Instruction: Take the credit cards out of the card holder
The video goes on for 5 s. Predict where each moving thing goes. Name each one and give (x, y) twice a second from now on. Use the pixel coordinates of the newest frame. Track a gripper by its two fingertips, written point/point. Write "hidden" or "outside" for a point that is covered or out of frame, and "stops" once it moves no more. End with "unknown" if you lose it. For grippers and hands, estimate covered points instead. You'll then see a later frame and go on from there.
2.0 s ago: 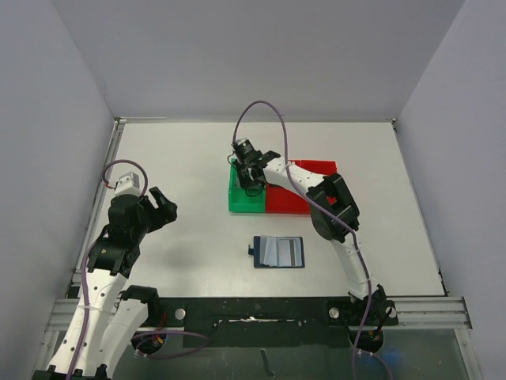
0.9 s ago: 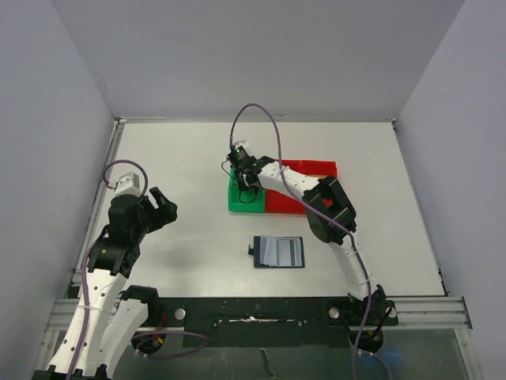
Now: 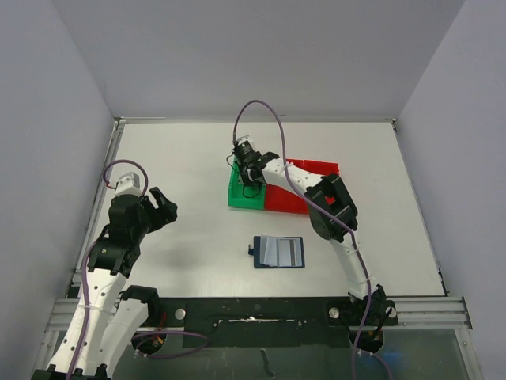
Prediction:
robot's left gripper: (157, 213)/(175, 205) (157, 213)/(175, 205) (185, 216)/(199, 211) (259, 240)/(271, 241) (279, 245)/(287, 243) (280, 249)/(287, 247) (278, 251)/(284, 249) (278, 254)/(280, 253) (280, 254)/(280, 254) (277, 256)/(277, 256) (281, 254)/(284, 253)
robot's right gripper: (249, 180)/(249, 180) (243, 169)/(250, 168) (292, 192)/(311, 193) (299, 236)/(310, 240) (298, 239)/(303, 241) (292, 247)/(294, 248) (292, 253)/(293, 253) stops

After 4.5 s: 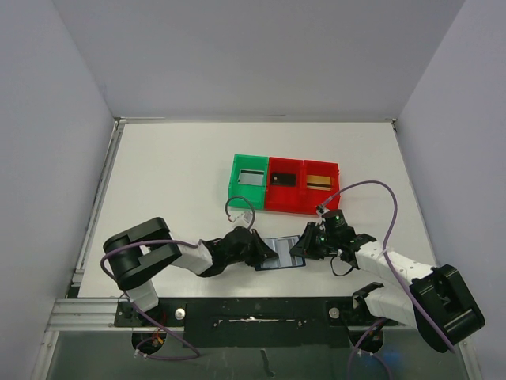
silver card with black stripe: (288, 253) (288, 252) (289, 252) (286, 252) (283, 253) (279, 254) (278, 255) (275, 255) (272, 254) (269, 254) (268, 254)
robot's left gripper: (278, 256)/(278, 256) (281, 255)/(283, 254) (282, 255)/(282, 255) (279, 255)/(279, 255) (277, 256)/(277, 256) (272, 259)/(272, 259) (271, 259)/(271, 259) (271, 258)/(274, 257) (270, 256)/(270, 256) stops
robot's right gripper: (291, 252)/(292, 253) (291, 252)/(292, 252) (291, 251)/(292, 252) (295, 247)/(296, 248) (291, 249)/(293, 250) (294, 249)/(295, 250) (282, 244)/(286, 244) (280, 251)/(283, 252) (281, 250)/(283, 251) (280, 242)/(285, 242) (273, 245)/(281, 246)

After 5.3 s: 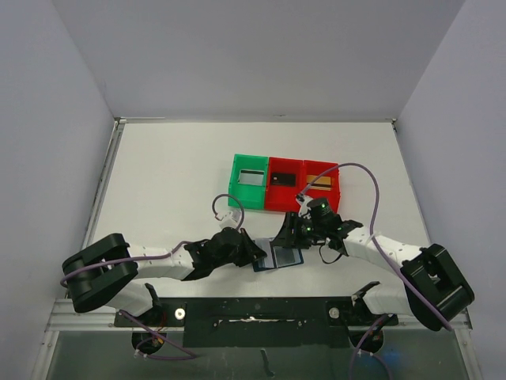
silver card with black stripe: (266, 254) (266, 254) (266, 254) (264, 249) (259, 236) (244, 223) (235, 227) (228, 231) (227, 233) (226, 234) (234, 227)
robot's left gripper: (266, 254)/(266, 254) (266, 256)/(266, 256) (270, 256)/(270, 256) (268, 252)/(268, 252) (259, 237)/(259, 237) (243, 225)/(243, 225) (233, 229)/(233, 229) (227, 232)/(227, 232) (225, 234)/(225, 234) (225, 235)/(225, 235) (232, 231)/(232, 231)
robot's right gripper: (273, 244)/(281, 245) (273, 254)/(276, 255) (275, 255)/(276, 256) (271, 238)/(283, 241) (283, 218)/(304, 221) (289, 215)/(301, 219) (272, 199)/(292, 202) (260, 186)/(283, 186) (255, 198)/(278, 195) (253, 200)/(275, 197) (254, 190)/(278, 187)

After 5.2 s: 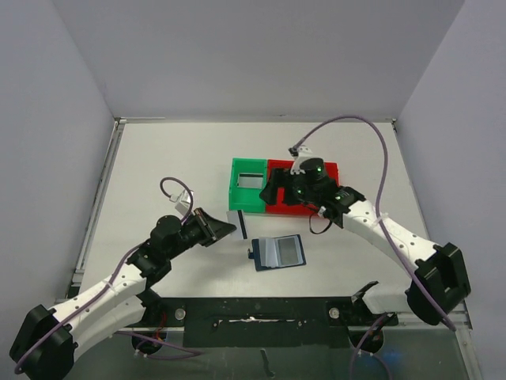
silver card with black stripe: (236, 225) (240, 223) (241, 222) (241, 220) (243, 219) (248, 214) (254, 194) hidden hidden hidden hidden
robot's left gripper: (235, 226)/(235, 226) (238, 225)/(238, 225) (239, 221)/(239, 221) (239, 221)/(239, 221) (240, 221)/(240, 221) (239, 224)/(241, 222) (203, 203)/(216, 196) (161, 198)/(177, 191) (155, 206)/(173, 200) (152, 205)/(169, 198) (145, 206)/(164, 198)
robot's right gripper: (261, 194)/(283, 193) (266, 201)/(278, 199) (262, 210)/(268, 209) (251, 219)/(253, 219) (250, 218)/(250, 218) (253, 216)/(253, 216) (264, 189)/(264, 189) (256, 177)/(256, 177) (251, 175)/(251, 175) stops

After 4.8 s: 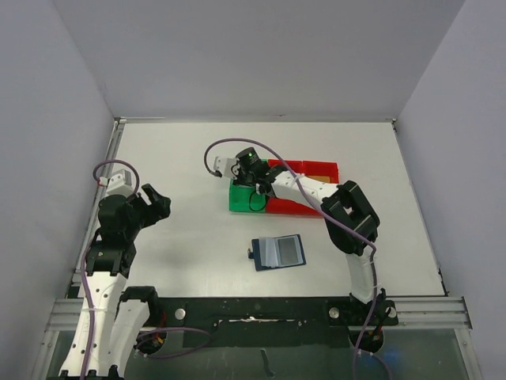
robot's right gripper: (250, 171)/(250, 171) (251, 174)/(251, 174) (252, 180)/(252, 176) (244, 181)/(248, 173) (242, 175)/(243, 174) (243, 188)/(244, 188) (245, 188)/(246, 188) (243, 187)/(248, 186) (237, 178)/(244, 176) (235, 195)/(241, 192) (230, 202)/(235, 199)

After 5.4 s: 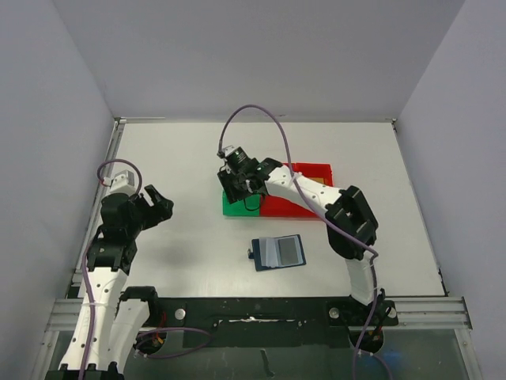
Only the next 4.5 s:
robot's left gripper: (153, 209)/(171, 202) (200, 215)/(214, 209) (231, 242)/(246, 238) (242, 242)/(252, 239) (246, 250)/(252, 249) (247, 252)/(249, 252) (248, 253)/(248, 253) stops
robot's right gripper: (229, 199)/(237, 195) (289, 202)/(313, 204) (294, 234)/(313, 237) (291, 243)/(300, 245) (291, 248)/(298, 250) (289, 249)/(292, 250) (285, 251)/(286, 251) (280, 249)/(284, 249) (289, 246)/(295, 246) (284, 247)/(292, 247)

